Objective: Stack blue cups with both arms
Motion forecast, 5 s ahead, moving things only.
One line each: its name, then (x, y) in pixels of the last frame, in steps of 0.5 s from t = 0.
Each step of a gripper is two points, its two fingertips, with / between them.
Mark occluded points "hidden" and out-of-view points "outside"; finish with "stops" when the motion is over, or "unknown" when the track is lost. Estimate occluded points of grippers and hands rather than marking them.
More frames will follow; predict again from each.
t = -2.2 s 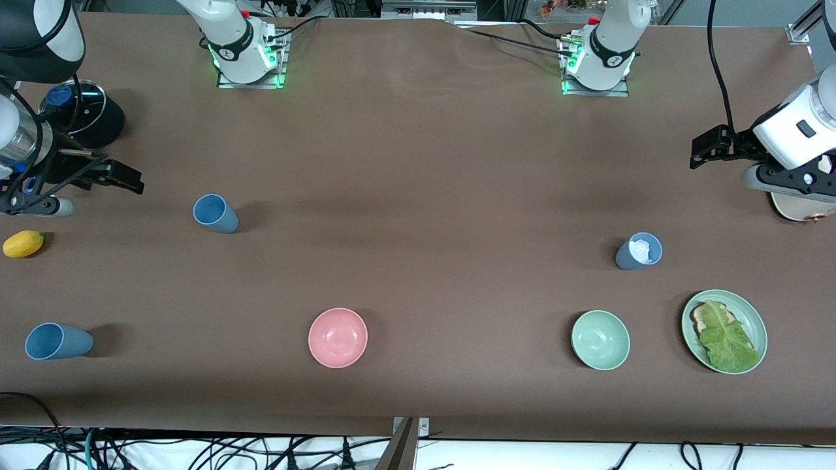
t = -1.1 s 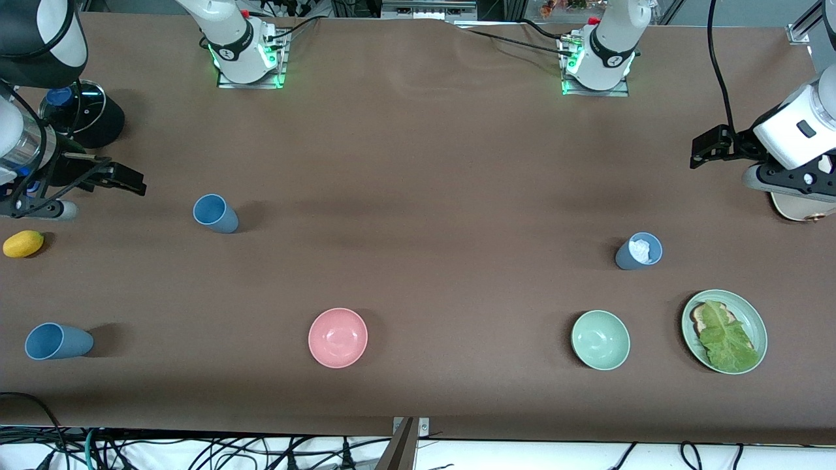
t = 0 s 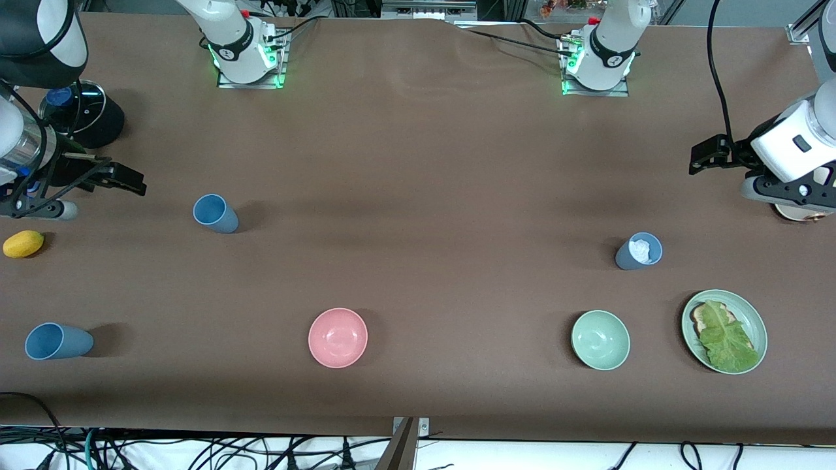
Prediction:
blue cup: (216, 214) (216, 214) (216, 214) (216, 214) (216, 214) (216, 214) (217, 213) (238, 215) (265, 218) (308, 219) (413, 211)
blue cup with white inside: (639, 251) (639, 251) (639, 251) (638, 251) (636, 252) (583, 243) (510, 230) (490, 228) (486, 230) stops
robot's left gripper: (693, 169)/(744, 178) (695, 194)/(742, 204) (661, 238)/(700, 248) (640, 245)/(670, 252) (651, 251)/(655, 252) (614, 252)/(616, 253) (526, 229)/(528, 229) (494, 225)/(498, 225) (488, 225)/(519, 225) (543, 217)/(587, 219) (602, 205)/(649, 211)
robot's right gripper: (95, 187)/(142, 191) (96, 187)/(142, 191) (120, 190)/(164, 194) (170, 205)/(207, 207) (171, 205)/(206, 207) (173, 206)/(207, 208) (183, 207)/(206, 209) (193, 211)/(195, 212) (202, 220)/(204, 220) (293, 215)/(295, 215) (396, 207)/(398, 207)

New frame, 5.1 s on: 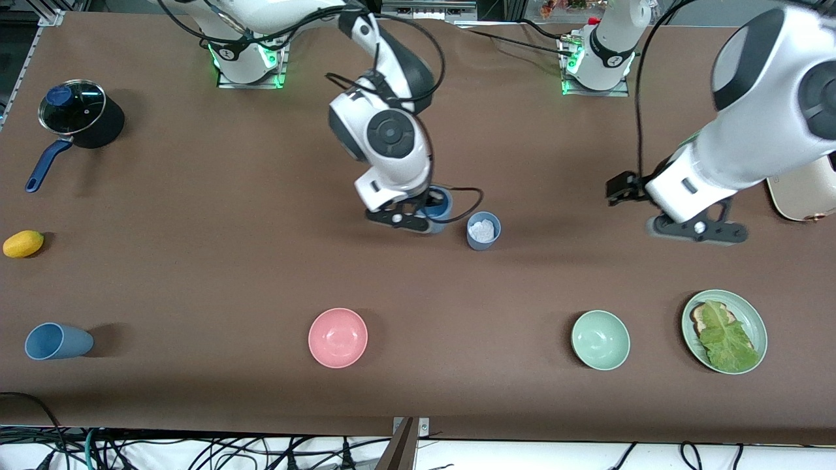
blue cup: (436, 209) (479, 213) (482, 212) (482, 212) (488, 222) stops
robot's left gripper: (613, 199)/(662, 205) (662, 170)/(712, 175) (656, 155)/(706, 160) stops
robot's right gripper: (415, 204)/(418, 204) (460, 203)/(462, 204) (467, 202)/(470, 202) (466, 203)/(468, 203) (462, 207)/(470, 209) (448, 210)/(480, 219) (361, 207)/(400, 219) (247, 234)/(286, 244) (180, 234)/(221, 241) (107, 175)/(154, 178) (80, 156)/(129, 159)

